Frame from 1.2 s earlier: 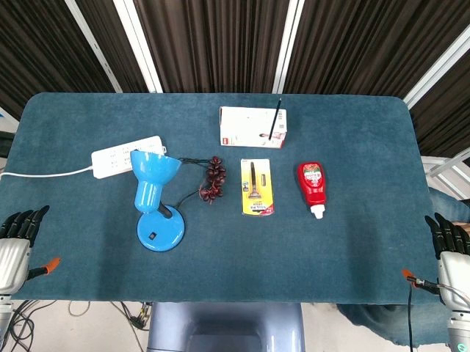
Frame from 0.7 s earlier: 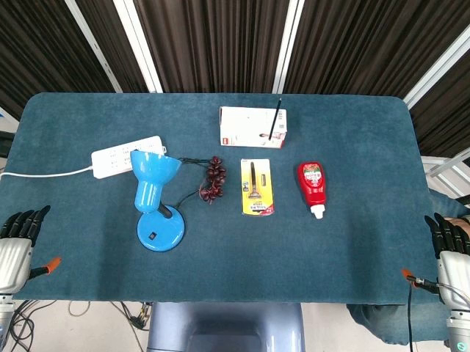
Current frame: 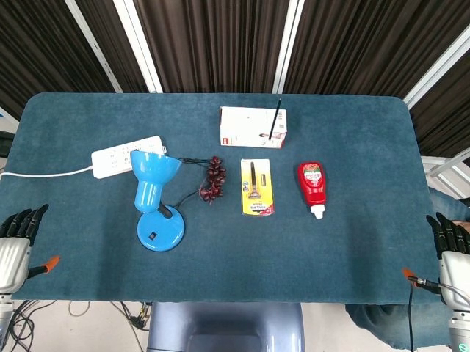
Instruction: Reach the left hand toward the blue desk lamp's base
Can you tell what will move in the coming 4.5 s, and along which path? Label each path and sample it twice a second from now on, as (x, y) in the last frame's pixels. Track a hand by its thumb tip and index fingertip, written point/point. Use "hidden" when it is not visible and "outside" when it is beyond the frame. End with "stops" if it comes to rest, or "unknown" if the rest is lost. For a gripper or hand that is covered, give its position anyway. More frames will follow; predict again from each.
left hand: (58, 257)/(48, 205) (62, 241)/(64, 203) (92, 244)/(105, 215) (116, 253)/(131, 228) (129, 255)/(144, 232) (134, 257)/(152, 233) (136, 258)/(155, 234) (120, 258)/(132, 229) (91, 256)/(95, 220) (62, 255)/(57, 210)

